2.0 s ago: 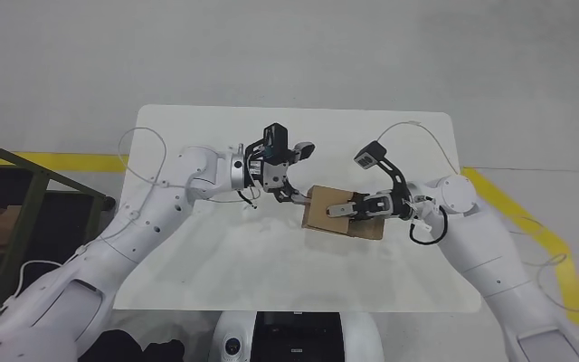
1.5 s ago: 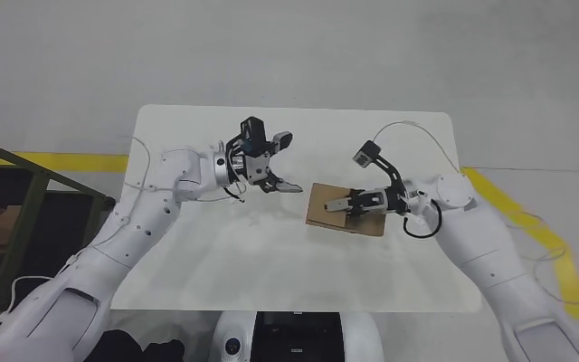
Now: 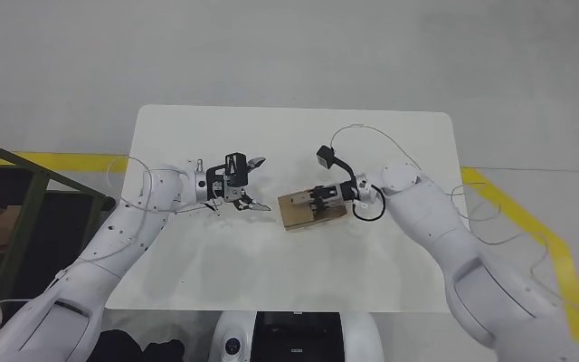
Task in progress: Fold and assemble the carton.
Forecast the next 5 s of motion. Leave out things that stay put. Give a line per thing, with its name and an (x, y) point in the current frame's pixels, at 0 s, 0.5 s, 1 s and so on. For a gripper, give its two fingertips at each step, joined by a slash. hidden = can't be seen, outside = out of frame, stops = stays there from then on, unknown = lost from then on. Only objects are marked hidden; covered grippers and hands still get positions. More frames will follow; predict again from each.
robot's left gripper: (264, 158)/(269, 212) (265, 158)/(272, 210) (277, 174)/(284, 227) (285, 173)/(294, 224) (281, 169)/(283, 221) (281, 169)/(281, 222) (281, 175)/(277, 226) (286, 169)/(284, 220) (291, 171)/(288, 222) (296, 172)/(292, 221) (303, 174)/(297, 222)
robot's right gripper: (292, 200)/(297, 206) (311, 191)/(313, 200) (336, 205)/(331, 204) (347, 220)/(338, 214) (348, 206)/(343, 205) (343, 204)/(342, 201) (339, 212)/(341, 208) (328, 217)/(333, 217) (333, 221)/(333, 221) (332, 216)/(332, 216) (328, 211)/(328, 211)

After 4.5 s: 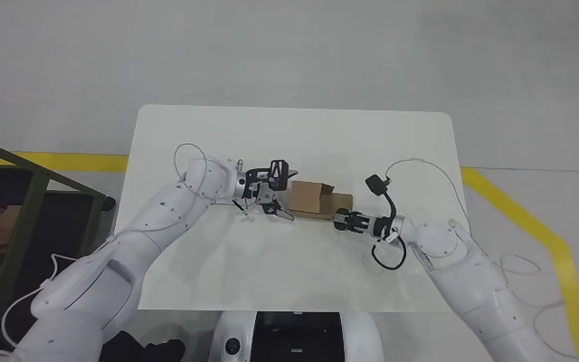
robot's right gripper: (332, 216)/(332, 216) (328, 211)/(328, 211) (318, 205)/(318, 205) (309, 203)/(309, 203) (313, 199)/(313, 199) (340, 192)/(340, 192) (340, 183)/(340, 183) (327, 195)/(327, 195) (316, 195)/(316, 196) (310, 197)/(310, 197) (329, 187)/(329, 187)

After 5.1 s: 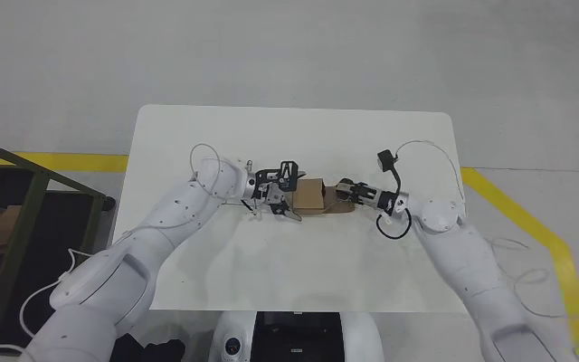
robot's right gripper: (335, 185)/(335, 185) (335, 196)/(335, 196) (320, 194)/(320, 194) (309, 198)/(309, 198) (312, 194)/(312, 194) (342, 184)/(342, 185) (347, 196)/(359, 199) (339, 196)/(352, 199) (337, 198)/(345, 204) (334, 200)/(337, 208) (324, 199)/(331, 202)

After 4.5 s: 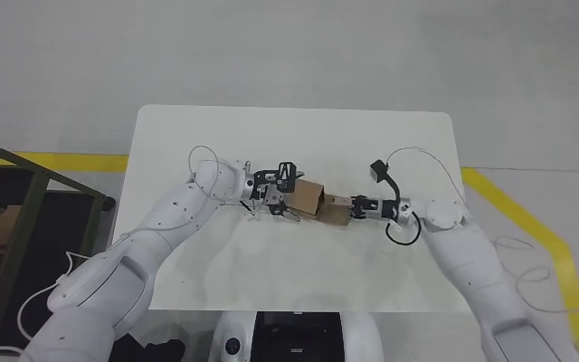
robot's right gripper: (334, 200)/(337, 208) (324, 199)/(331, 202) (333, 200)/(345, 205) (335, 209)/(340, 215) (340, 207)/(349, 215) (332, 207)/(336, 215) (324, 207)/(328, 210) (326, 206)/(327, 211) (325, 201)/(325, 206) (326, 198)/(328, 202) (327, 196)/(330, 199)

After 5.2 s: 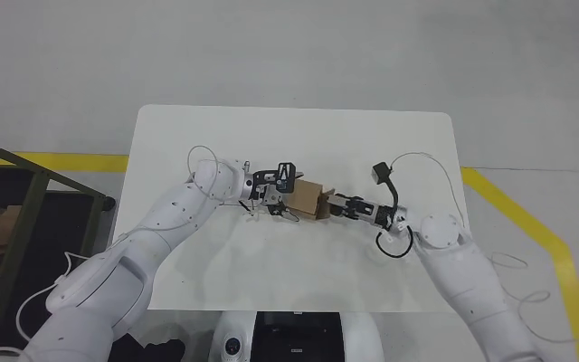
robot's right gripper: (328, 197)/(329, 202) (326, 197)/(327, 201) (324, 198)/(325, 201) (324, 200)/(324, 201) (323, 199)/(324, 201) (322, 199)/(323, 201) (316, 199)/(318, 200) (311, 198)/(313, 199) (315, 202)/(320, 204) (318, 206)/(321, 207) (315, 210)/(315, 210)

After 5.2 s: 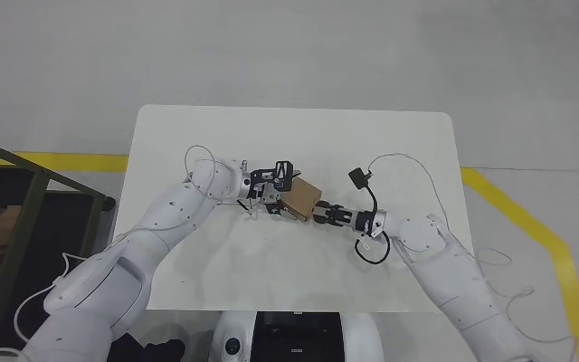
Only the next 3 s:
robot's left gripper: (299, 172)/(296, 221) (299, 172)/(296, 221) (294, 183)/(284, 232) (263, 156)/(264, 212) (220, 103)/(238, 159) (204, 78)/(227, 136) unknown
robot's right gripper: (312, 209)/(312, 209) (311, 208)/(311, 208) (335, 194)/(341, 198) (364, 175)/(364, 174) (400, 138)/(403, 132) (422, 109)/(435, 106) unknown

